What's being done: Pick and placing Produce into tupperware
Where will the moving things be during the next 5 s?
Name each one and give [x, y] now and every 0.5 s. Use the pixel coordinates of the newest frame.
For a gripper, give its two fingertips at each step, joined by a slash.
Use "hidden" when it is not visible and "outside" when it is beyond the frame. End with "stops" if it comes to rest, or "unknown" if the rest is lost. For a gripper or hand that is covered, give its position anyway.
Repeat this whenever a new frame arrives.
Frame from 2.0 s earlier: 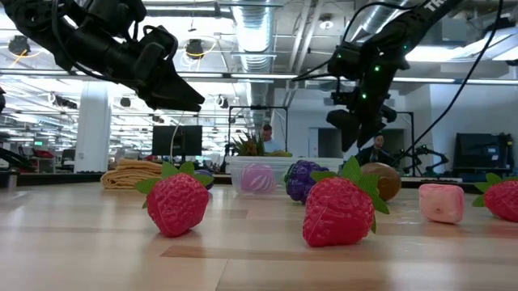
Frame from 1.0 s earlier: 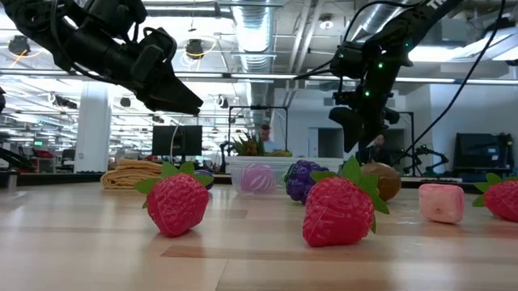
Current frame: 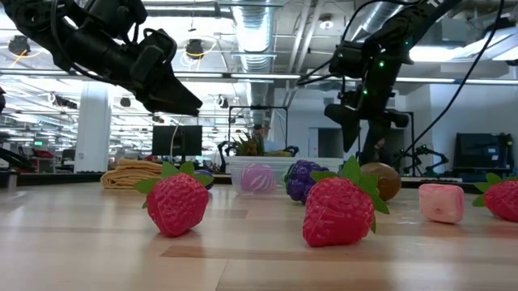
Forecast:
green toy corn: hidden hidden hidden hidden hidden hidden hidden hidden [357, 136] [339, 97] [327, 81]
robot's right gripper: [348, 151]/[365, 151] [355, 157]/[374, 156] [358, 182]/[377, 179] [360, 188]/[378, 185] [361, 189]/[378, 185] [361, 189]/[377, 185] [361, 189]/[376, 185] [360, 186]/[375, 183] [342, 141]/[355, 141] [324, 100]/[332, 105] [312, 82]/[319, 89]

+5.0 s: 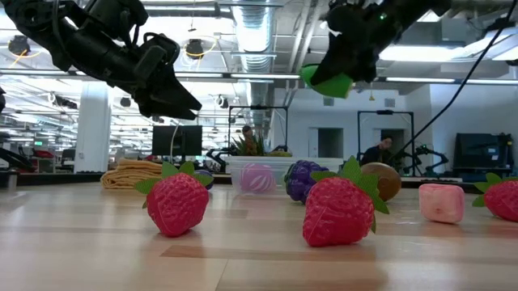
green toy corn: [327, 81] [312, 74] [296, 109] [292, 131] [290, 145] [286, 155] [282, 166] stops
robot's left gripper: [196, 117]/[201, 109] [197, 115]/[202, 107] [199, 113]/[204, 104] [199, 112]/[204, 104] [199, 113]/[204, 104] [199, 113]/[204, 104] [199, 112]/[204, 104] [197, 116]/[201, 108] [187, 134]/[188, 130] [195, 157]/[200, 159] [206, 178]/[211, 184]
robot's right gripper: [312, 82]/[319, 89] [301, 71]/[306, 79] [281, 117]/[287, 120] [279, 143]/[284, 144] [279, 143]/[285, 145] [279, 142]/[286, 144] [309, 105]/[314, 109] [343, 130]/[344, 130] [386, 140]/[389, 131] [391, 138]/[395, 127] [391, 138]/[395, 126]

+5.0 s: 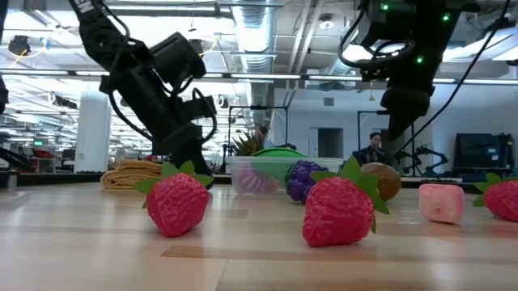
green toy corn: [282, 166] [282, 166] [282, 166] [282, 166] [281, 168] [279, 170] [279, 170] [279, 170] [278, 170] [278, 170] [277, 177]
dark purple toy eggplant: [201, 180] [203, 179] [206, 177] [208, 175] [212, 155] [215, 136] [236, 136] [258, 136] [280, 138] [284, 141] [281, 158]
robot's left gripper: [206, 178]/[211, 184] [200, 183]/[205, 189] [200, 184]/[203, 188] [211, 178]/[213, 181] [216, 158]/[218, 161] [219, 139]/[221, 142] [244, 122]/[245, 123] [277, 115]/[278, 114] [288, 141]/[289, 141] [292, 146]/[294, 145] [293, 145]/[295, 143]

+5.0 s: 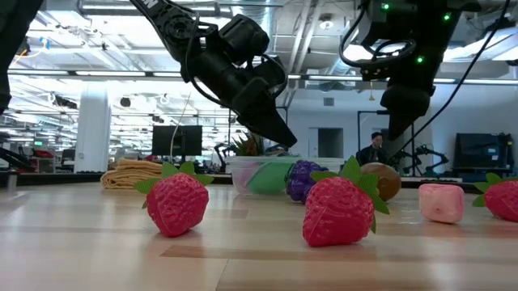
brown toy kiwi: [377, 182] [377, 182] [377, 182] [377, 182] [377, 182] [377, 182] [377, 182] [386, 183] [397, 183] stops
robot's left gripper: [293, 145]/[295, 143] [286, 145]/[286, 145] [240, 114]/[233, 109] [159, 146]/[139, 135] [152, 153]/[133, 146] [152, 153]/[130, 146] [151, 153]/[129, 148] [152, 153]/[130, 147] [156, 151]/[134, 146] [161, 149]/[140, 143] [161, 149]/[140, 143]
robot's right gripper: [391, 138]/[396, 126] [392, 139]/[396, 127] [392, 139]/[396, 128] [418, 143]/[414, 134] [379, 120]/[389, 128] [357, 130]/[381, 141] [359, 160]/[385, 169] [357, 173]/[383, 180] [368, 185]/[389, 188] [392, 188]/[405, 189] [393, 189]/[404, 188]

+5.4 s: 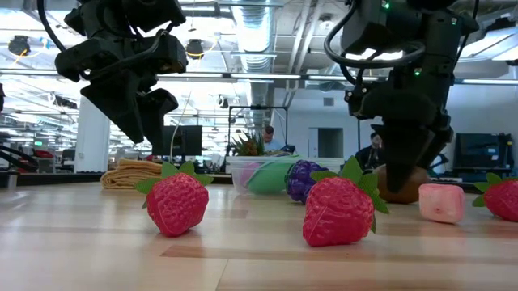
brown toy kiwi: [401, 184] [380, 153] [359, 122] [338, 111] [320, 116] [319, 128] [317, 140] [321, 149] [317, 147] [312, 145] [314, 151]
robot's left gripper: [161, 149]/[140, 143] [161, 149]/[141, 143] [161, 149]/[141, 143] [161, 149]/[141, 143] [167, 147]/[150, 141] [191, 134]/[180, 134] [194, 98]/[185, 94] [182, 41]/[171, 30] [171, 27]/[159, 15] stops
robot's right gripper: [394, 189]/[405, 188] [405, 179]/[412, 176] [370, 129]/[377, 128] [315, 105]/[326, 106] [311, 125]/[323, 124] [312, 139]/[325, 136] [307, 147]/[320, 144] [310, 155]/[323, 152] [305, 152]/[318, 151] [300, 150]/[313, 149] [293, 145]/[310, 142]

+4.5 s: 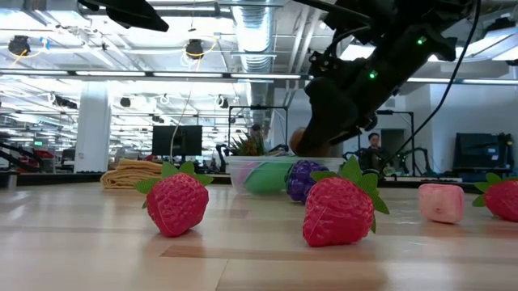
brown toy kiwi: [312, 145] [314, 151] [316, 152] [317, 154] [318, 156] [319, 159] [320, 164] stops
robot's left gripper: [168, 29]/[156, 17] [168, 29]/[156, 17] [166, 34]/[154, 23] [166, 34]/[154, 24] [166, 34]/[154, 24] [166, 34]/[154, 24] [166, 34]/[154, 23] [166, 34]/[154, 23] [164, 37]/[150, 24] [164, 64]/[147, 56] [155, 67]/[125, 47]
robot's right gripper: [300, 150]/[313, 149] [293, 145]/[310, 142] [290, 137]/[304, 133] [294, 136]/[301, 134] [300, 138]/[301, 137] [304, 142]/[304, 142] [307, 146]/[307, 146] [297, 134]/[297, 134] [310, 105]/[311, 104] [401, 114]/[399, 105] [461, 75]/[457, 64]

